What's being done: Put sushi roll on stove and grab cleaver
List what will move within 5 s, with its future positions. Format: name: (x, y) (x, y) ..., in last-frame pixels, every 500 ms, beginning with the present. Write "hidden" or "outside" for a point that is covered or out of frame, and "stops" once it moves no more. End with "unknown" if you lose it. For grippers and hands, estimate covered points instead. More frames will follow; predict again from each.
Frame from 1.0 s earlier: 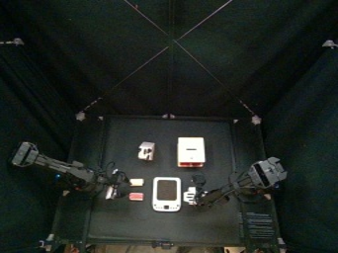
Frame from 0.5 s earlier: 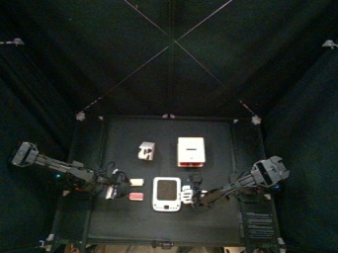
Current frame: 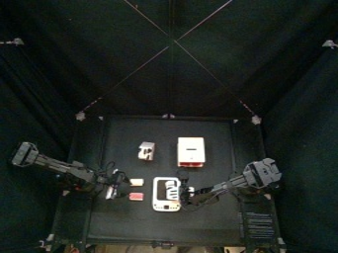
robot's left gripper: (128, 189) (128, 189) (128, 189) (128, 189) (128, 189) (128, 189) (129, 189) (129, 189) (130, 186) (137, 173) (137, 163)
robot's right gripper: (172, 190) (170, 189) (170, 189) (170, 190) (168, 190) (169, 188) (169, 186) (175, 180) (187, 165) (200, 154) (205, 151)

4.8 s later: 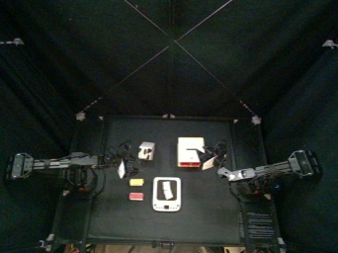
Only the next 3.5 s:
robot's left gripper: (138, 166) (135, 156) (136, 152) (137, 153) (139, 152) stops

